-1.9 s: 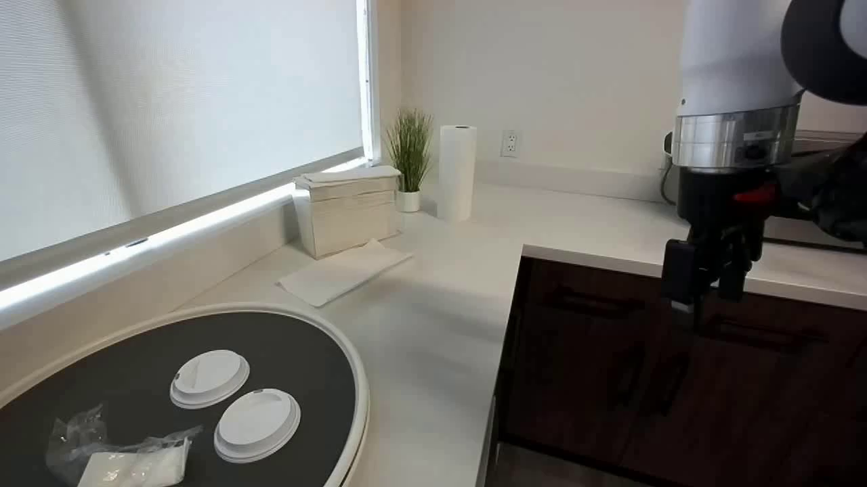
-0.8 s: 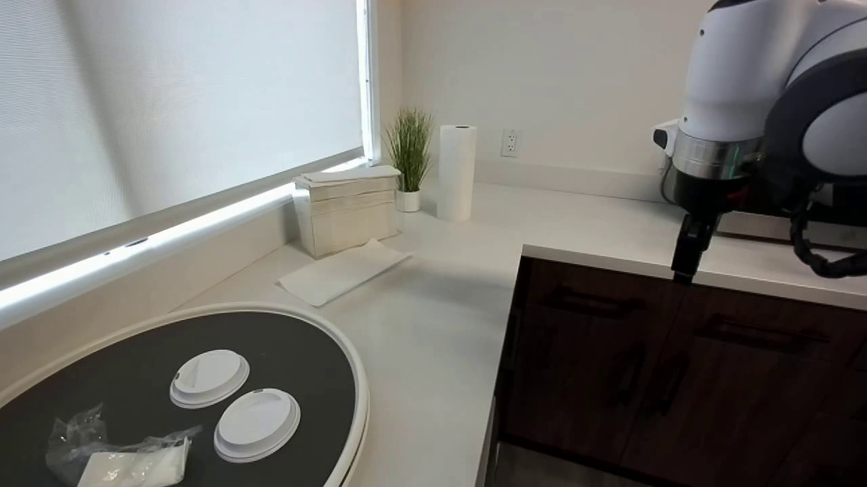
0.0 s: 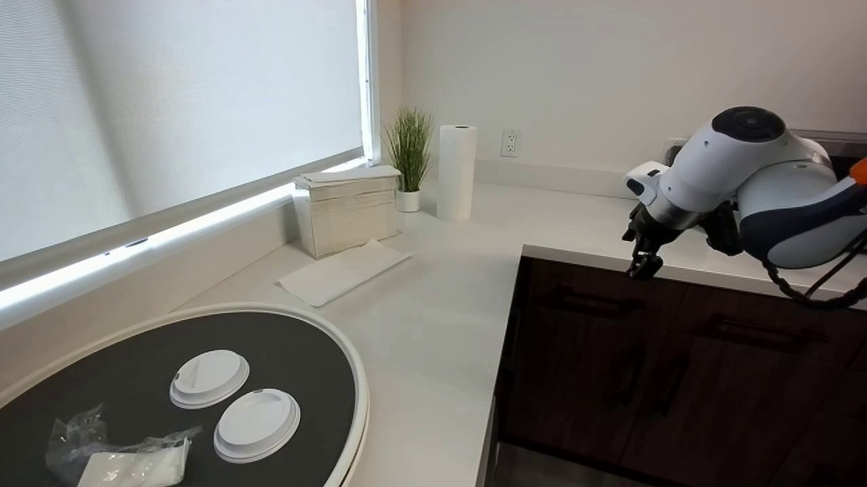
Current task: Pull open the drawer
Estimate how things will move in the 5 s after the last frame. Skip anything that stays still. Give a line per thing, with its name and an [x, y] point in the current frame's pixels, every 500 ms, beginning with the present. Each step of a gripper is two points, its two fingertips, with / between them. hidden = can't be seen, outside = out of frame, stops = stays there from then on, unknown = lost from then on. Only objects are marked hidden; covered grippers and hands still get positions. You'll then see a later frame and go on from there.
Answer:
gripper: [626, 242]/[628, 277] [620, 245]/[621, 279] [619, 246]/[619, 279] [608, 260]/[608, 292] [597, 271]/[596, 300] [599, 283]/[594, 311] [597, 293]/[592, 321] [598, 293]/[594, 321] [597, 293]/[594, 322] [595, 297]/[593, 327] [594, 301]/[593, 330]

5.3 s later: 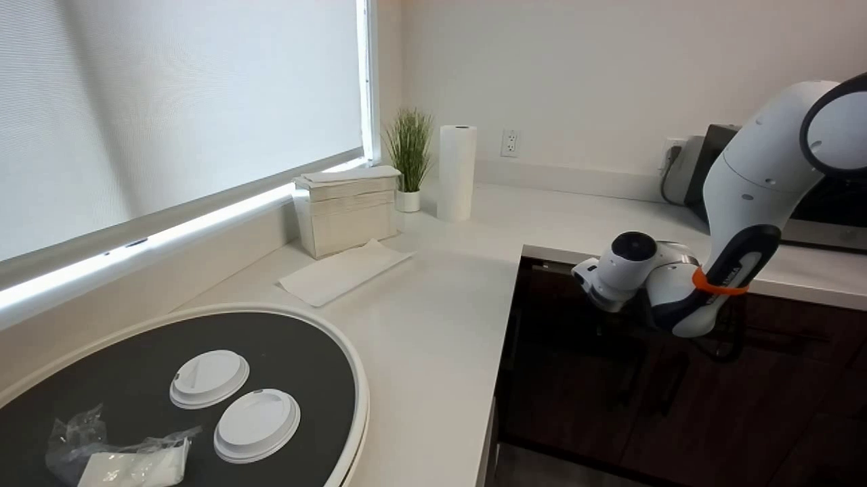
gripper: [589, 315]/[589, 345] [589, 320]/[588, 351] [592, 321]/[589, 354] [627, 311]/[616, 342] [672, 273]/[646, 294] [691, 245]/[662, 259] [696, 247]/[665, 259] [665, 256]/[640, 260] [628, 266]/[625, 266] [623, 274]/[623, 274] [620, 288]/[619, 288]

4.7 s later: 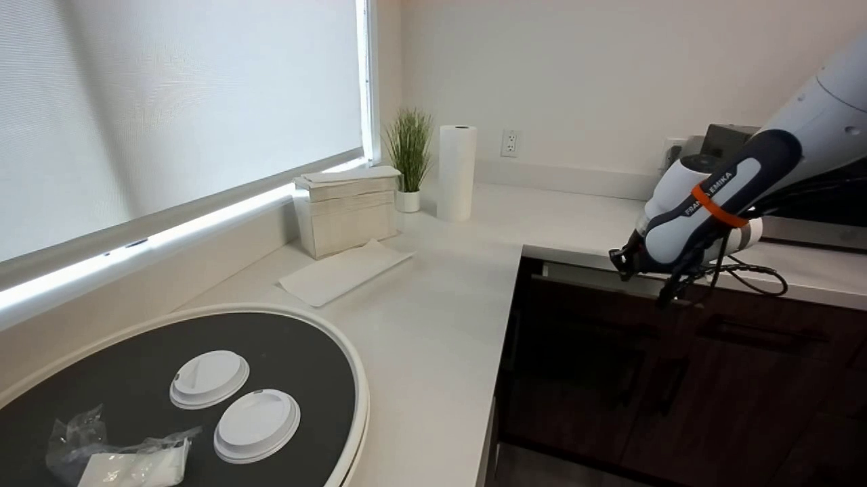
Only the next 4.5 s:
dark wooden drawer with white interior: [610, 311] [610, 311] [612, 315] [615, 324] [619, 334] [622, 340] stops
gripper: [624, 278]/[624, 278] [619, 291]/[618, 291] [619, 295]/[618, 295] [614, 310]/[614, 310] [616, 330]/[616, 330] [619, 336]/[618, 336] [631, 281]/[627, 280] [680, 246]/[650, 245] [724, 208]/[671, 208] unknown

